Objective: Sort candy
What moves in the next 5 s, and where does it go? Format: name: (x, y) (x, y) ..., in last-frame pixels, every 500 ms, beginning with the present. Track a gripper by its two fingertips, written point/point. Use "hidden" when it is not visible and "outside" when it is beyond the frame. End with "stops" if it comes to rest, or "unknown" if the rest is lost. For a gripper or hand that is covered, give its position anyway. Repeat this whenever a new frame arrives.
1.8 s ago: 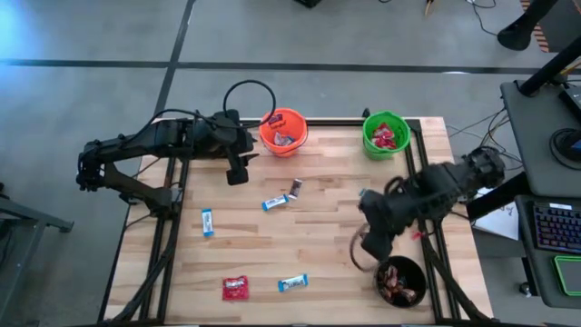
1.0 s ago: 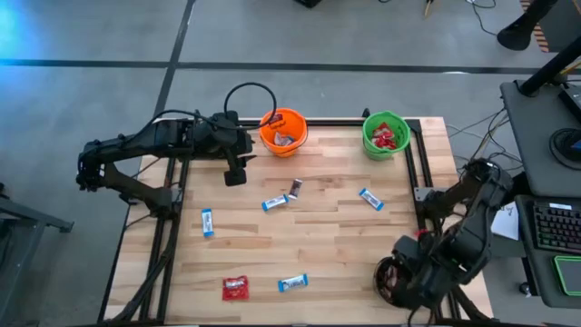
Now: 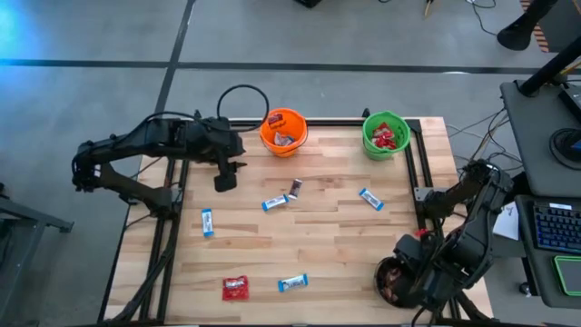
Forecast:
robot's left gripper: (245, 152)/(247, 163) (251, 151)/(257, 163) (278, 161)/(284, 172) (307, 160)/(313, 171) (317, 165)/(317, 178) (307, 164)/(306, 177) (291, 159)/(290, 172) (283, 152)/(281, 165) (274, 141)/(272, 154) (268, 135)/(268, 148) (268, 134)/(267, 148)
robot's right gripper: (409, 282)/(416, 273) (388, 264)/(395, 255) (375, 236)/(381, 226) (377, 233)/(382, 222) (381, 229)/(386, 218) (376, 195)/(383, 186) (382, 187)/(390, 180) (376, 188)/(384, 182) (376, 193)/(383, 186) (372, 196)/(378, 189) (370, 200)/(376, 193)

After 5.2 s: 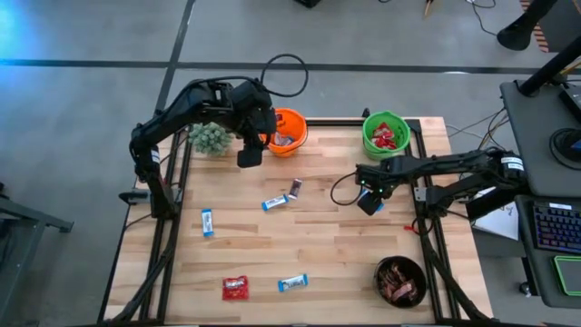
blue and white candy bar: (371, 199) (370, 198) (370, 197) (364, 193) (347, 177) (333, 144) (314, 119) (293, 116) (288, 126) (283, 135) (283, 135)
robot's left gripper: (268, 134)/(267, 148) (268, 134)/(267, 148) (268, 134)/(267, 147) (267, 132)/(267, 145) (262, 125)/(263, 139) (258, 117)/(260, 131) (254, 110)/(257, 122) (251, 107)/(254, 119) (251, 106)/(253, 119) (250, 106)/(253, 119) (253, 117)/(256, 129)
robot's right gripper: (370, 201)/(376, 195) (368, 204)/(374, 198) (371, 203)/(372, 202) (366, 201)/(367, 201) (347, 184)/(347, 184) (340, 139)/(340, 138) (315, 122)/(315, 122) (293, 113)/(293, 113) (288, 112)/(288, 111) (287, 113)/(290, 107) (304, 127)/(306, 122)

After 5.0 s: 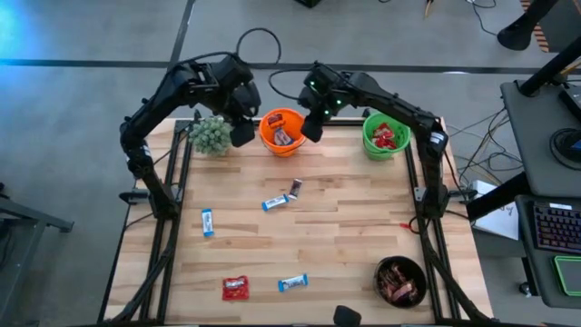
robot's left gripper: (253, 117)/(256, 129) (254, 134)/(258, 146) (250, 169)/(252, 180) (239, 192)/(239, 204) (237, 204)/(236, 217) (229, 241)/(225, 255) (232, 252)/(229, 267) (245, 274)/(243, 287) (245, 277)/(243, 290) (241, 267)/(239, 281) (237, 271)/(236, 284)
robot's right gripper: (304, 127)/(306, 122) (313, 119)/(316, 111) (328, 117)/(331, 109) (328, 118)/(332, 111) (323, 127)/(328, 120) (323, 126)/(328, 121) (321, 130)/(326, 125) (319, 135)/(324, 129) (317, 142)/(322, 136) (312, 139)/(317, 133) (311, 143)/(316, 137)

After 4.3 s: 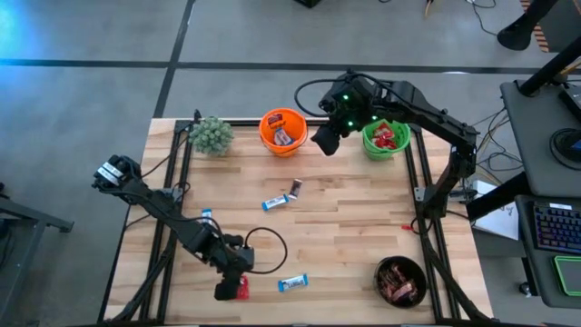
red candy packet: (235, 288) (235, 288) (235, 288) (235, 288) (235, 289) (234, 290) hidden hidden hidden (251, 216) (262, 176)
robot's left gripper: (243, 273)/(242, 286) (237, 267)/(236, 280) (235, 277)/(233, 290) (234, 277)/(234, 288) (234, 282)/(234, 282) (235, 286)/(235, 286) (231, 286)/(231, 286) (230, 275)/(230, 275) (242, 248)/(242, 248) (252, 211)/(252, 211) (260, 168)/(260, 168)
robot's right gripper: (313, 139)/(318, 133) (312, 141)/(316, 135) (310, 147)/(315, 141) (310, 149)/(314, 143) (310, 151)/(314, 145) (310, 151)/(315, 145) (310, 151)/(315, 145) (316, 149)/(320, 143) (326, 140)/(330, 133) stops

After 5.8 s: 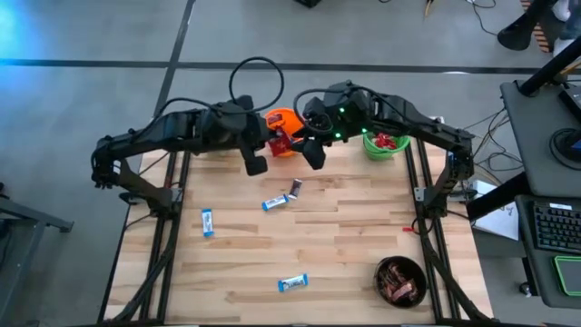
red candy packet: (280, 142) (281, 140) (281, 139) (305, 129) (328, 119) (348, 114) (369, 110) (385, 113) (385, 131) (384, 137) (384, 137)
robot's left gripper: (277, 133)/(277, 133) (280, 131)/(280, 131) (280, 131)/(280, 131) (274, 124)/(275, 128) (261, 124)/(263, 132) (258, 126)/(259, 134) (256, 128)/(257, 135) (251, 125)/(253, 133) stops
robot's right gripper: (291, 147)/(294, 137) (283, 147)/(286, 137) (284, 137)/(284, 137) (295, 135)/(295, 135) (329, 123)/(329, 123) (360, 105)/(360, 105) (380, 94)/(380, 94) (385, 108)/(385, 108) (387, 124)/(387, 124) (385, 126)/(390, 123) (376, 125)/(380, 122)

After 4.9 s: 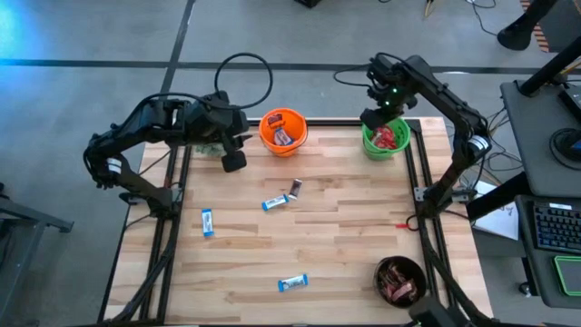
blue and white candy bar: (275, 202) (275, 202) (275, 202) (275, 202) (275, 202) (275, 202) (275, 202) (274, 205) (271, 199) (274, 179) (275, 167)
robot's left gripper: (250, 127)/(252, 134) (249, 129)/(253, 140) (264, 162)/(266, 170) (268, 181)/(270, 189) (271, 189)/(273, 196) (272, 202)/(273, 208) (270, 200)/(272, 205) (271, 207)/(271, 207) (267, 204)/(267, 204) (269, 190)/(269, 190) (270, 154)/(270, 154)
robot's right gripper: (378, 126)/(383, 123) (373, 118)/(377, 115) (370, 113)/(375, 110) (368, 116)/(373, 113) (368, 116)/(372, 113) (368, 116)/(372, 113) (368, 116)/(372, 113) (370, 115)/(374, 112) (376, 112)/(381, 109) (378, 112)/(383, 109) (378, 117)/(383, 114)

